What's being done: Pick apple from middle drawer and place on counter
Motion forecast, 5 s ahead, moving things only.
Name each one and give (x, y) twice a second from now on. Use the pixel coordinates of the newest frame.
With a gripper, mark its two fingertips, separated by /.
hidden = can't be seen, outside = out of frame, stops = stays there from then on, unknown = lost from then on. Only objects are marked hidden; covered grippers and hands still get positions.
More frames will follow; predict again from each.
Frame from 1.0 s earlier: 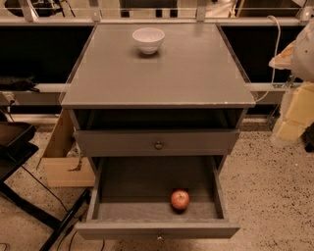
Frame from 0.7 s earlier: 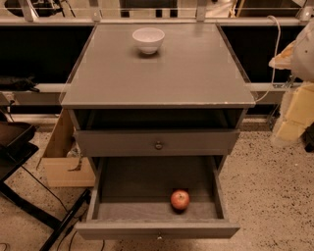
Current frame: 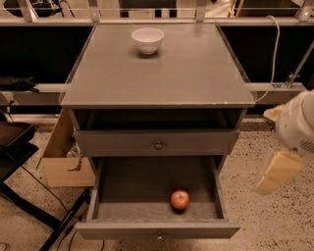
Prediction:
red apple: (180, 200) (180, 200) (180, 200) (180, 200) (180, 200) (180, 200) (180, 200) (180, 200) (180, 200) (175, 201) (174, 200)
robot gripper: (260, 191)/(265, 114) (240, 215)/(252, 153) (220, 217)/(233, 175) (217, 217)/(230, 176) (205, 212)/(217, 177) (192, 208)/(202, 180) (183, 210)/(193, 184) (175, 212)/(183, 188) (167, 213)/(176, 191) (165, 210)/(172, 193) (163, 208)/(170, 193)

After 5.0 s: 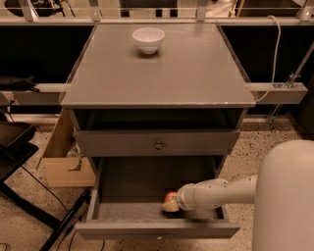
red apple: (174, 200) (172, 189) (162, 158) (146, 105) (144, 67) (148, 49) (161, 57) (174, 73) (177, 78) stops
robot gripper: (163, 208)/(170, 193) (161, 198)/(168, 181) (153, 171)/(160, 149) (135, 121)/(144, 94) (133, 83)/(142, 57) (138, 64)/(145, 40) (151, 68)/(158, 48) (164, 83)/(171, 65) (167, 87)/(174, 71) stops

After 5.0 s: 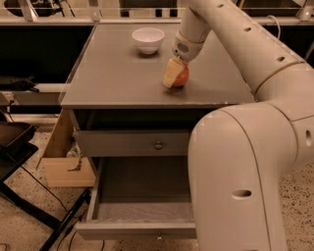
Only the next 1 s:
robot gripper: (166, 86)/(174, 68) (164, 73)/(174, 47) (173, 51)/(180, 22)

